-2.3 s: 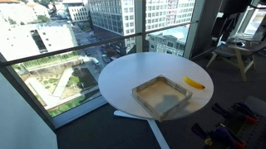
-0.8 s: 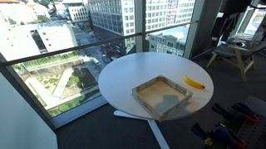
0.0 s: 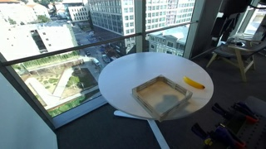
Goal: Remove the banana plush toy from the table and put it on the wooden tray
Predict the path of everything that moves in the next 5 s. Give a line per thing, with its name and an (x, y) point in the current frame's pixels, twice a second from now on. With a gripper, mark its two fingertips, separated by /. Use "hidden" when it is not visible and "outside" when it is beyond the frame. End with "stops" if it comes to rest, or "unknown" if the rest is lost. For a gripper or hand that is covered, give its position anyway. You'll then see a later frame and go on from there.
gripper: (224, 42)/(214, 47) (223, 42)/(213, 46) (215, 40)/(205, 44) (208, 38)/(197, 41) (204, 38)/(193, 41) (200, 43)/(190, 46) (195, 47)/(186, 50) (195, 54)/(186, 57) (200, 58)/(191, 62) (203, 60)/(194, 64) (203, 61)/(193, 64)

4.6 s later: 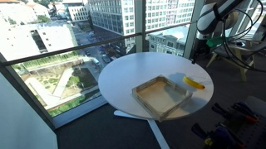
gripper: (203, 61)/(194, 64) (203, 61)/(193, 64) (201, 60)/(192, 63) (196, 61)/(187, 65) (194, 67)/(186, 70) (194, 71)/(186, 74) (195, 72)/(187, 76) (196, 73)/(188, 77) (196, 76)/(188, 79) stops

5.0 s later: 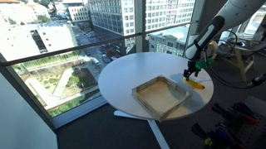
yellow banana plush toy: (194, 83) (194, 83) (194, 83) (194, 83) (194, 83) (194, 84) (194, 83) (194, 80) (193, 77) (194, 75) (196, 74)
gripper: (196, 77)/(187, 80) (196, 76)/(187, 80) (195, 77)/(187, 81) (193, 78)/(185, 82) (193, 80)/(186, 83) (191, 81)/(188, 83) (192, 81)/(188, 83) (191, 78)/(188, 80) (191, 75)/(187, 77) (191, 73)/(188, 74) (193, 72)/(189, 74)

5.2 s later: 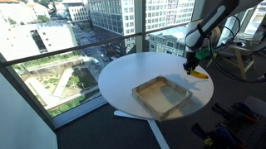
yellow banana plush toy: (196, 74) (193, 75) (193, 76) (192, 76) (190, 76) (185, 75) (179, 74) (174, 75) (172, 76) (169, 77) (167, 79)
gripper: (193, 72)/(189, 74) (190, 74)/(186, 76) (189, 74)/(186, 76) (189, 74)/(186, 76) (186, 74)/(183, 76) (182, 72)/(179, 74) (175, 72)/(172, 74) (171, 73)/(168, 75) (169, 74)/(166, 76) (166, 75)/(163, 77) (164, 77)/(162, 79)

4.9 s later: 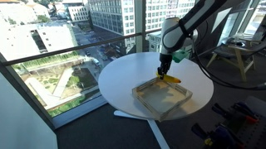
yellow banana plush toy: (168, 78) (166, 80) (166, 82) (165, 84) (166, 86) (166, 87) (165, 90) (163, 95) (161, 100) stops
gripper: (165, 76)/(162, 79) (163, 78)/(161, 81) (162, 79)/(160, 82) (162, 82)/(160, 85) (162, 84)/(161, 87) (163, 85)/(161, 88) (164, 86)/(162, 89) (164, 82)/(161, 89) (165, 82)/(160, 89) (166, 81)/(160, 88) (167, 79)/(159, 85)

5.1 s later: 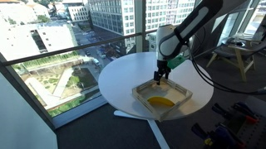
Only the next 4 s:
gripper: (166, 78)/(159, 84) (165, 75)/(157, 80) (165, 72)/(156, 77) (165, 69)/(156, 73) (169, 68)/(159, 72) (174, 67)/(164, 72) (177, 66)/(168, 71) (180, 66)/(170, 71) (181, 66)/(171, 71)

